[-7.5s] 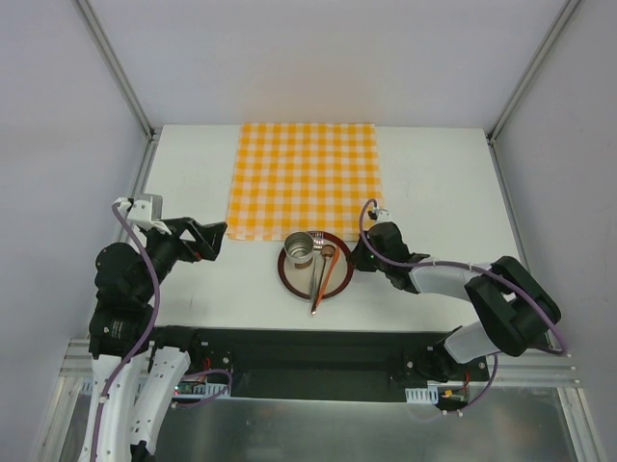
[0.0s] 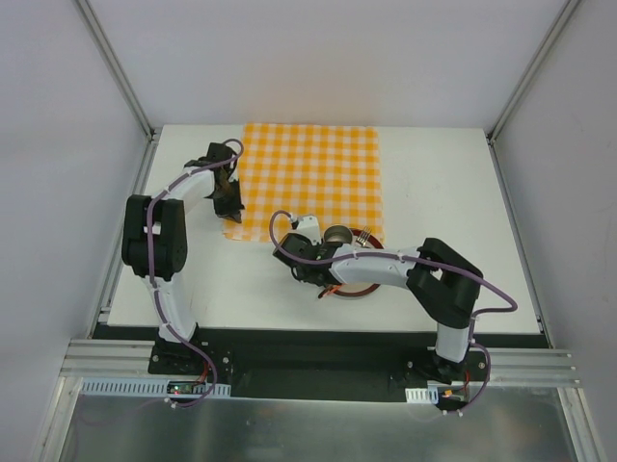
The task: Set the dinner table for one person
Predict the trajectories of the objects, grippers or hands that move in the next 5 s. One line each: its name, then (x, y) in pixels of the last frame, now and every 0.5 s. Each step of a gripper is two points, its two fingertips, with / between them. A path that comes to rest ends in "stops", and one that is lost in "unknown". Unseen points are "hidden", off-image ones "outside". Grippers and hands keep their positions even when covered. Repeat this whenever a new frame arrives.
red-rimmed plate: (351, 263) (354, 262) (357, 262) (360, 262) (363, 261) (366, 261) (369, 261) (372, 260) (375, 260) (378, 260) (381, 259)
metal cup: (337, 240) (341, 239) (344, 239) (348, 239) (351, 238) (354, 238) (358, 238) (361, 237) (364, 237) (368, 237) (371, 236)
robot's right gripper: (309, 269)/(309, 269) (308, 267)/(308, 267) (305, 266)/(305, 266) (306, 265)/(306, 265) (308, 265)/(308, 265) (323, 265)/(323, 265) (331, 260)/(331, 260) (344, 255)/(344, 255) (351, 249)/(351, 249) (359, 249)/(359, 249) (366, 246)/(366, 246)

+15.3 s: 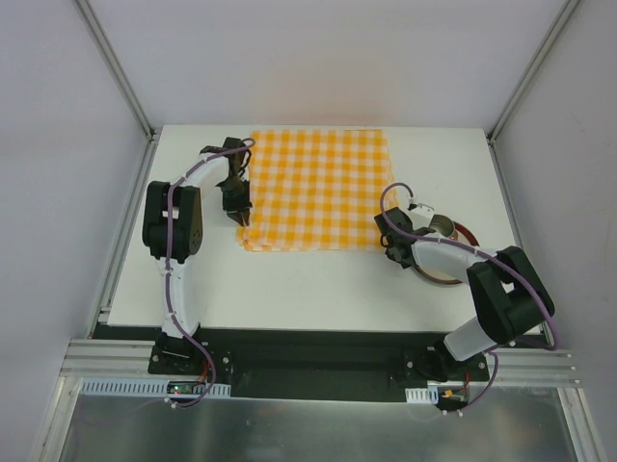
robot's left gripper: (244, 224)/(248, 224) (258, 222)/(262, 221) (263, 206)/(269, 206) (264, 201)/(270, 201) stops
robot's right gripper: (401, 254)/(403, 255) (402, 246)/(405, 247) (393, 239)/(401, 241) (388, 242)/(392, 244) (392, 242)/(392, 242) (401, 237)/(401, 237) (395, 237)/(401, 239) (393, 243)/(397, 245) (390, 243)/(395, 245) (390, 246)/(390, 246) (396, 243)/(396, 243)

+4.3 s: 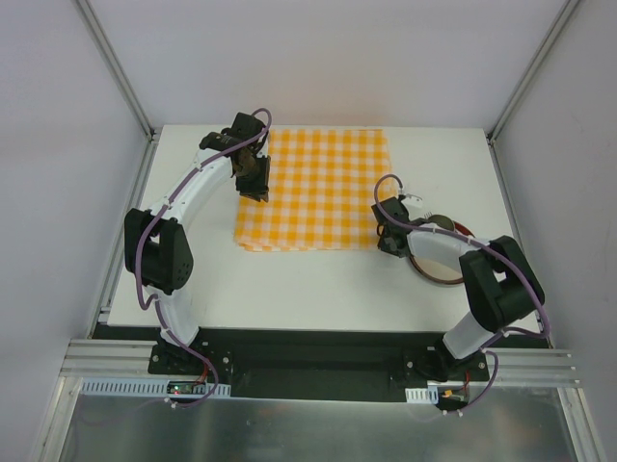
red-rimmed plate: (442, 252) (443, 252) (443, 252) (442, 252) (444, 251) (446, 250) (449, 249) (452, 248) (454, 247) (458, 245) (461, 244)
metal cup: (440, 229) (440, 229) (440, 229) (440, 229) (441, 228) (443, 227) (445, 226) (447, 225) (449, 224) (452, 223) (456, 221)
robot's right gripper: (389, 247)/(390, 247) (394, 245)/(394, 245) (400, 238)/(400, 238) (403, 239)/(405, 240) (399, 231)/(407, 233) (396, 237)/(396, 237) (405, 253)/(405, 253) (413, 267)/(413, 267) (417, 269)/(417, 269) (423, 259)/(423, 259) (423, 255)/(423, 256)

